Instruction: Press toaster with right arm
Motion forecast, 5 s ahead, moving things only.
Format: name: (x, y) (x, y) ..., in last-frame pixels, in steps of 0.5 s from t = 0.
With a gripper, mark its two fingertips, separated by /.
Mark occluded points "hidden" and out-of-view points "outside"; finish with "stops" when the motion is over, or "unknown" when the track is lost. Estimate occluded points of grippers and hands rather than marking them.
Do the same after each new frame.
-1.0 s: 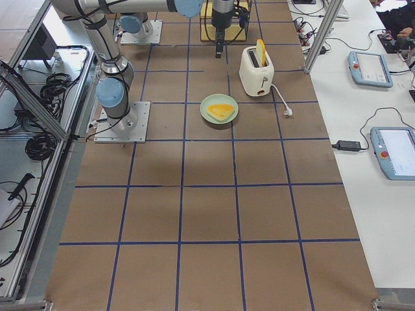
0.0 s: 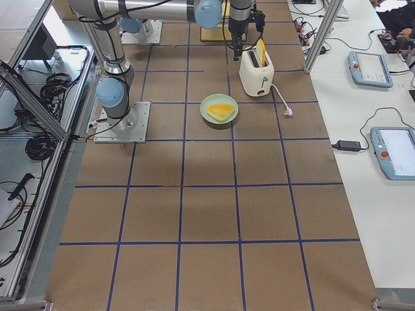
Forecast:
black robot gripper: (235, 60)/(237, 60) (248, 67)/(250, 67) (261, 74)/(263, 74) (266, 77)/(268, 77) (265, 77)/(267, 77) (265, 77)/(267, 77) (265, 78)/(267, 78) (264, 81)/(266, 81) (264, 85)/(266, 85) (264, 85)/(266, 85) (273, 82)/(275, 81)

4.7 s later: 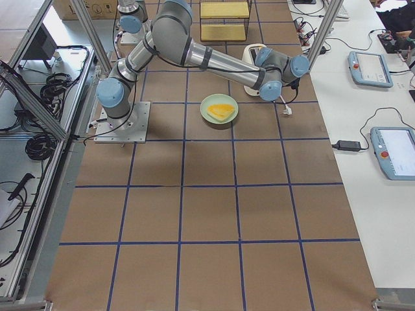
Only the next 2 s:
black robot gripper: (265, 85)/(267, 85) (278, 80)/(280, 80) (279, 71)/(281, 71) (257, 54)/(259, 54) (238, 60)/(240, 60)

